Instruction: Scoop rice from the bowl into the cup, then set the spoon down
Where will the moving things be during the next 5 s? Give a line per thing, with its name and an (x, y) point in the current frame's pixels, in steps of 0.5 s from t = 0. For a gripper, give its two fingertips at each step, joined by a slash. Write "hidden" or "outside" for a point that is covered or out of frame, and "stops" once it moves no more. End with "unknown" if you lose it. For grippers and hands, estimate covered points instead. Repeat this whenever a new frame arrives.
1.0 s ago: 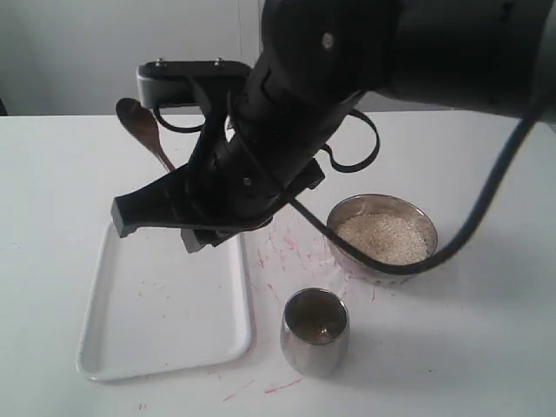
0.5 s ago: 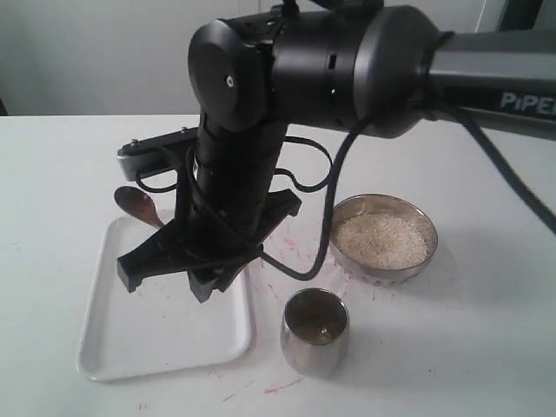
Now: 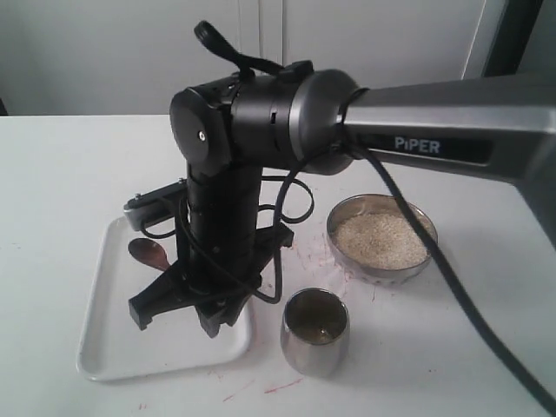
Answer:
brown wooden spoon: (178, 284) (172, 295) (165, 305) (165, 309) (170, 308) (173, 304) (172, 300) (166, 301) stops
robot's right gripper: (208, 330)/(224, 320) (187, 338)/(203, 328) (190, 350)/(205, 340) (191, 351)/(206, 342) (198, 358)/(213, 348) (206, 346)/(221, 336) (197, 340)/(216, 328) (185, 318)/(202, 308) (165, 136)/(165, 136) (331, 110)/(331, 110) (493, 228)/(493, 228)

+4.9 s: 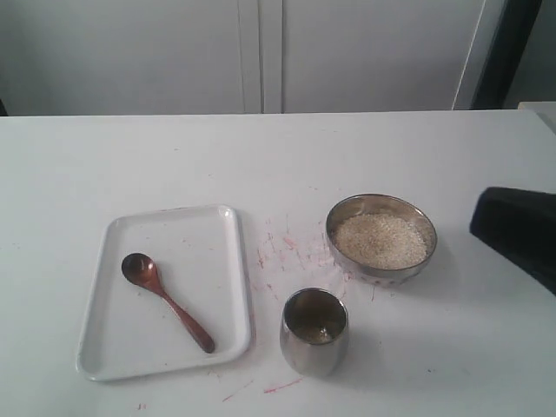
robot's right gripper: (474, 216)/(474, 216) (473, 311)/(473, 311) (455, 356)/(455, 356) (447, 387)/(447, 387) outside outside (540, 354)/(540, 354) outside stops

